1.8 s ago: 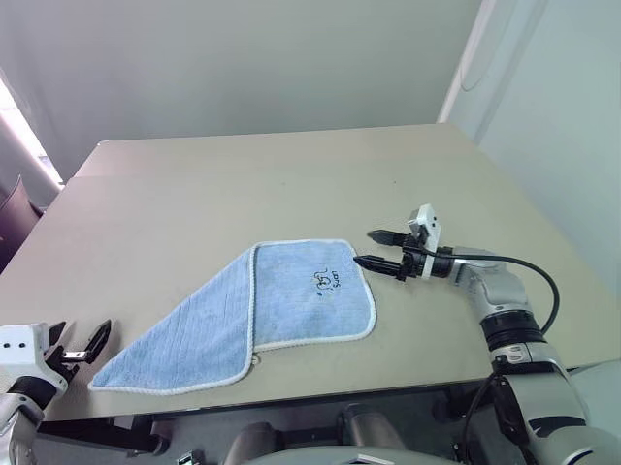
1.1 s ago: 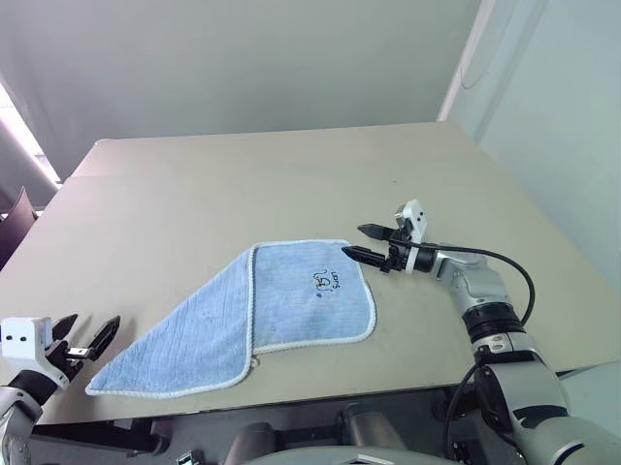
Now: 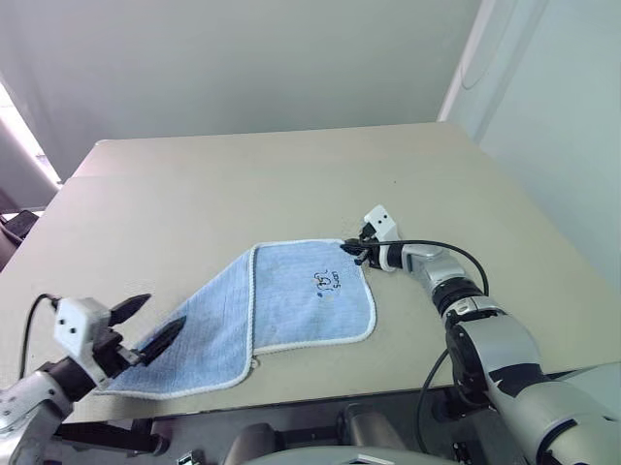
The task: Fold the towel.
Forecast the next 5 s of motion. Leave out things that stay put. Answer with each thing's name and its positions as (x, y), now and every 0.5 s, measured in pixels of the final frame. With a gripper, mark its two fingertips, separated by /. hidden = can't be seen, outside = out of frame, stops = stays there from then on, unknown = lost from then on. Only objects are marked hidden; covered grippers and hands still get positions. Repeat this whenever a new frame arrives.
light blue towel: (246, 315) (246, 315) (246, 315) (246, 312) (239, 303) (257, 242) (280, 172) (276, 224) (271, 275) (266, 282) (262, 274)
left gripper: (151, 294)/(186, 316) (192, 317)/(221, 348) (232, 339)/(256, 380) (221, 349)/(229, 362) (165, 291)/(169, 294) (160, 211)/(164, 213) (168, 140)/(172, 142) (157, 217)/(161, 219) (146, 293)/(150, 296) (144, 285)/(148, 288) (150, 262)/(162, 268)
right gripper: (340, 246)/(343, 242) (341, 245)/(344, 241) (342, 244)/(345, 240) (341, 245)/(345, 241) (339, 237)/(343, 234) (364, 180)/(368, 177) (398, 115)/(402, 113) (400, 191)/(404, 188) (402, 267)/(406, 263) (389, 262)/(393, 258) (369, 245)/(378, 238)

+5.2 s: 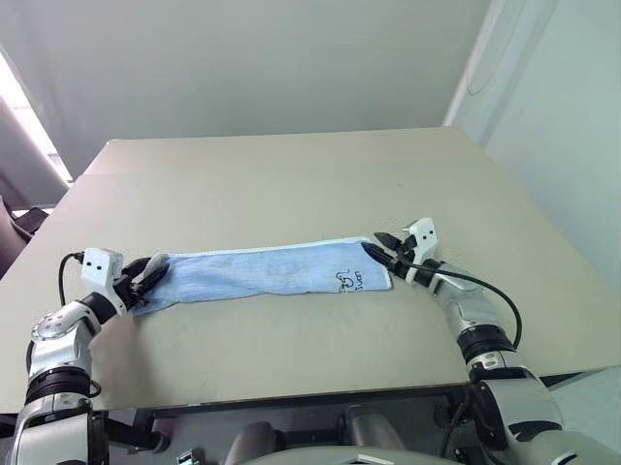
light blue towel: (261, 272) (261, 272) (261, 272) (259, 273) (261, 274) (292, 274) (310, 278) (285, 280) (280, 281) stops
left gripper: (152, 257)/(169, 264) (108, 226)/(146, 241) (205, 271)/(231, 298) (208, 273)/(233, 300) (204, 270)/(230, 297) (186, 263)/(216, 288) (177, 260)/(208, 284) (182, 259)/(212, 282) (179, 266)/(210, 288) (169, 264)/(201, 287) (168, 265)/(198, 286)
right gripper: (361, 242)/(374, 232) (383, 213)/(407, 207) (383, 272)/(391, 283) (367, 271)/(376, 283) (359, 254)/(368, 261) (398, 262)/(402, 264) (396, 261)/(399, 263) (317, 275)/(320, 277) (295, 277)/(299, 276) (294, 252)/(302, 236) (285, 293)/(295, 269)

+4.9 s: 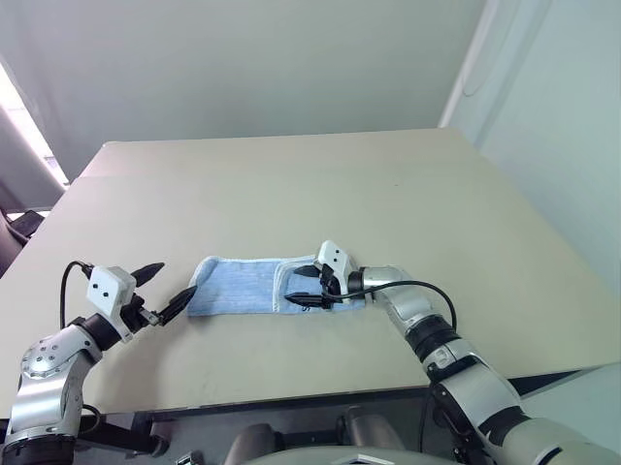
light blue towel: (280, 283) (280, 283) (280, 283) (282, 283) (255, 285) (217, 290) (239, 287) (254, 288) (256, 289) (257, 289) (261, 289)
left gripper: (165, 264)/(197, 286) (182, 272)/(202, 288) (198, 281)/(207, 290) (213, 291)/(213, 294) (182, 293)/(182, 296) (143, 289)/(143, 291) (215, 278)/(215, 281) (267, 291)/(267, 294) (258, 264)/(267, 279) (257, 255)/(272, 281) (271, 256)/(289, 280)
right gripper: (283, 296)/(293, 271) (290, 280)/(303, 258) (296, 263)/(314, 245) (302, 250)/(323, 235) (306, 259)/(326, 245) (313, 271)/(332, 256) (317, 272)/(337, 259) (322, 268)/(342, 258) (324, 266)/(345, 256) (325, 264)/(347, 253) (322, 264)/(341, 254)

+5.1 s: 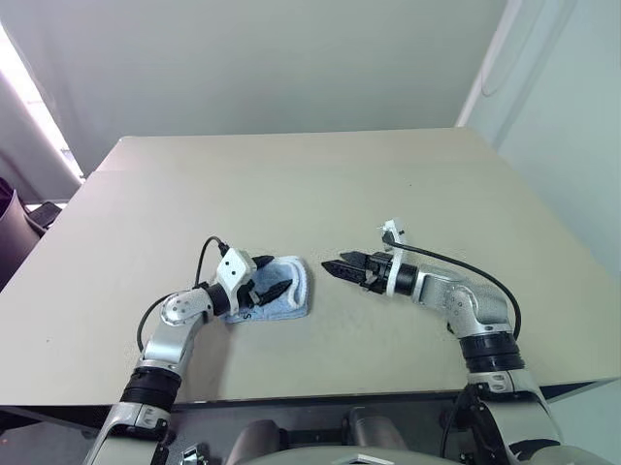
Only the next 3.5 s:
light blue towel: (262, 289) (250, 293) (250, 293) (240, 287) (229, 281) (236, 261) (243, 250) (245, 245)
left gripper: (274, 257)/(292, 280) (236, 240)/(255, 265) (204, 275)/(221, 302) (190, 273)/(211, 295) (177, 270)/(200, 288) (161, 275)/(186, 289) (149, 275)/(175, 287) (144, 276)/(171, 288)
right gripper: (321, 264)/(340, 254) (302, 276)/(311, 281) (268, 292)/(276, 294) (256, 286)/(262, 288) (244, 280)/(249, 281) (242, 259)/(247, 262) (246, 257)/(253, 261) (251, 250)/(268, 263)

